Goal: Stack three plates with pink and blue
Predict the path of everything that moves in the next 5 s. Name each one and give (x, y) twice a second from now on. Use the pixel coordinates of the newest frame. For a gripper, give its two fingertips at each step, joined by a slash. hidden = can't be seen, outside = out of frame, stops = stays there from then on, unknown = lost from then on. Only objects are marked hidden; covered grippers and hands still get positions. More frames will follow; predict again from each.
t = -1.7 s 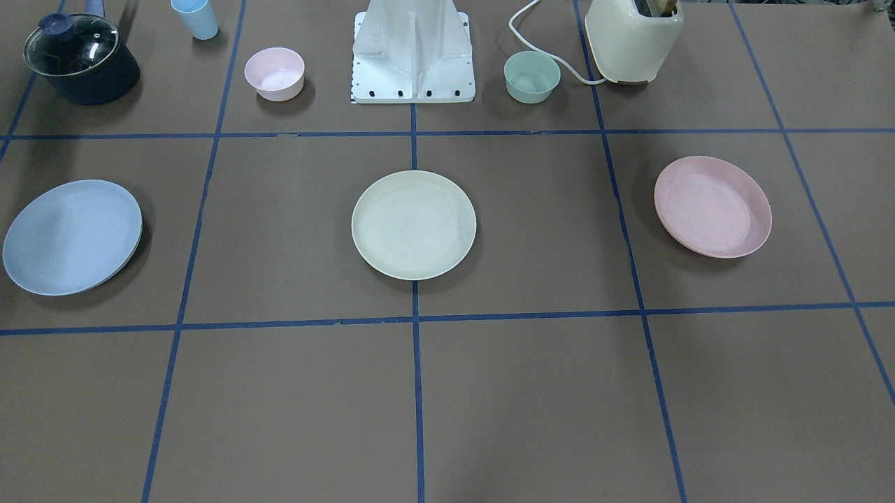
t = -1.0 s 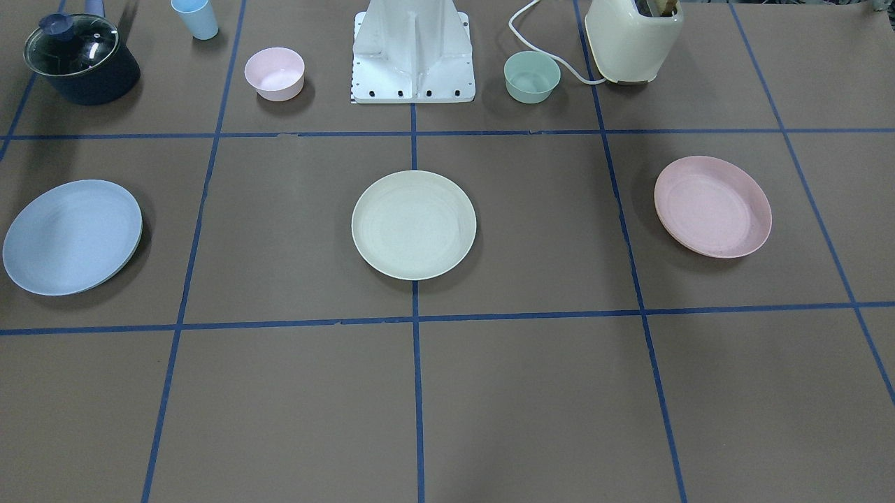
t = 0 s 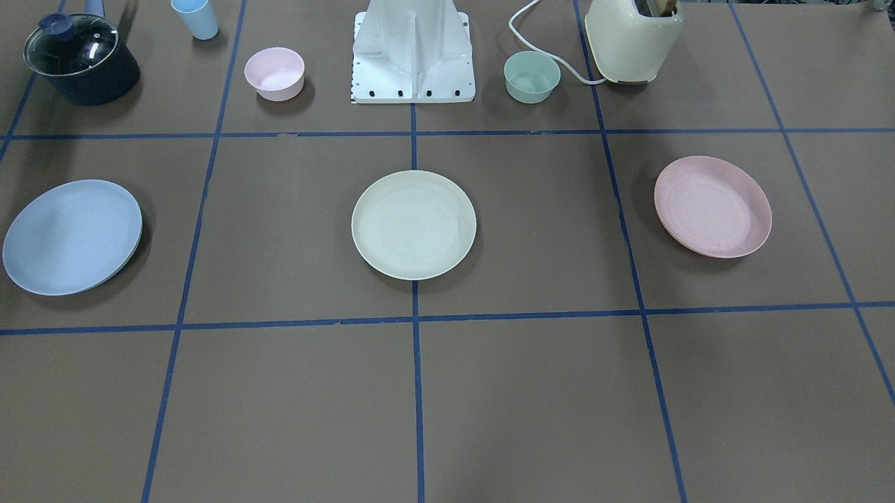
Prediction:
pink plate: (713, 207) (713, 207) (713, 207) (713, 207) (713, 207) (713, 207) (713, 207) (713, 207) (701, 206) (675, 207) (608, 216)
robot's left gripper: outside outside outside outside/(858, 181) (845, 209)/(800, 198) (807, 219)/(766, 208) (786, 216)/(749, 207) (775, 216)/(743, 207) (756, 214)/(750, 212) (741, 216)/(738, 215) (705, 223)/(703, 223)

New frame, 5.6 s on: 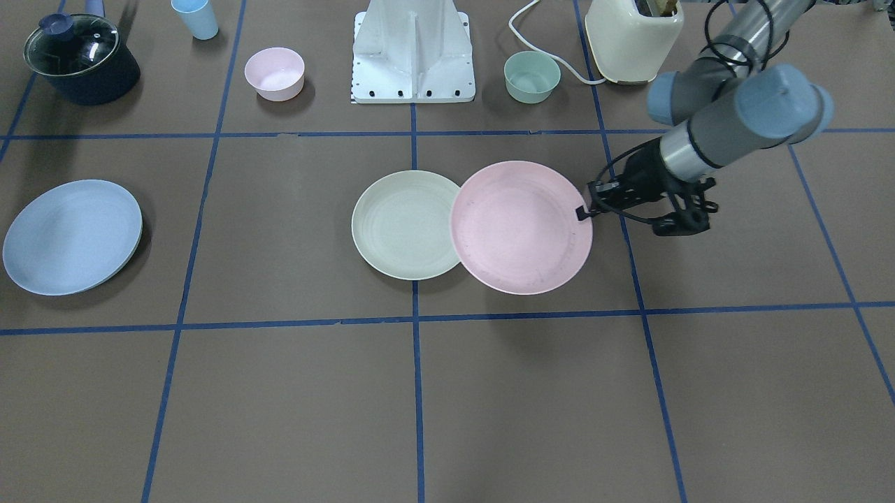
pink plate: (522, 226) (481, 225) (440, 223) (417, 222) (414, 223) stops
robot's left gripper: (579, 219)/(577, 219) (505, 219)/(503, 219) (487, 217)/(485, 217) (469, 213)/(467, 213) (465, 210)/(463, 210) (465, 208)/(460, 208) (473, 206)/(460, 205) (506, 209)/(494, 208) stops
robot's right gripper: outside outside outside outside outside outside outside (14, 206)/outside (31, 239)/outside (29, 242)/outside (21, 245)/(5, 247)

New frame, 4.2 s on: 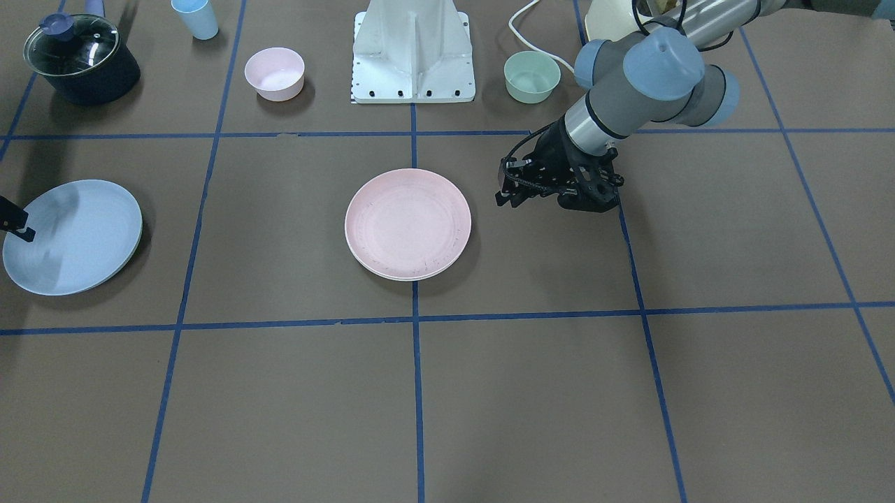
light blue plate: (73, 236) (73, 237) (75, 237) (92, 234) (217, 232) (354, 231) (385, 218) (402, 207) (406, 205) (406, 213) (407, 221)
robot's left gripper: (508, 206)/(494, 205) (509, 206)/(495, 204) (510, 206)/(496, 204) (514, 206)/(500, 204) (521, 207)/(509, 206) (557, 219)/(545, 217) (575, 226)/(563, 224) (575, 226)/(562, 224) (576, 226)/(563, 224) (577, 226)/(564, 225) (599, 229)/(586, 227)
robot's right gripper: (30, 241)/outside (27, 243)/outside (16, 246)/(13, 246) (31, 235)/(29, 236) (99, 234)/(98, 234) (285, 230)/(283, 230) (340, 211)/(338, 212) (344, 202)/(342, 202) (346, 199)/(344, 199) (356, 206)/(335, 207) (319, 214)/(277, 214)

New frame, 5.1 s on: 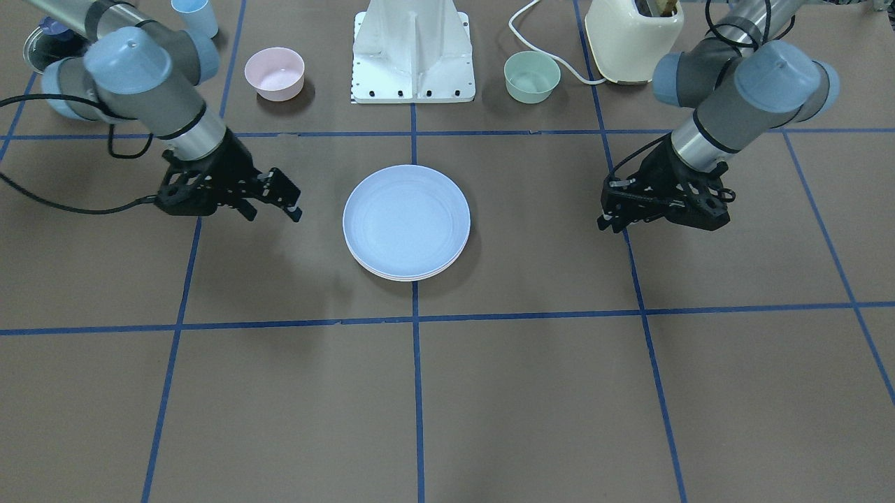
robot's left gripper: (610, 231)/(597, 229) (741, 241)/(726, 237) (894, 232)/(875, 228) outside outside outside outside stops
robot's right gripper: (301, 220)/(259, 219) (146, 238)/(99, 239) outside outside outside outside outside outside outside outside outside

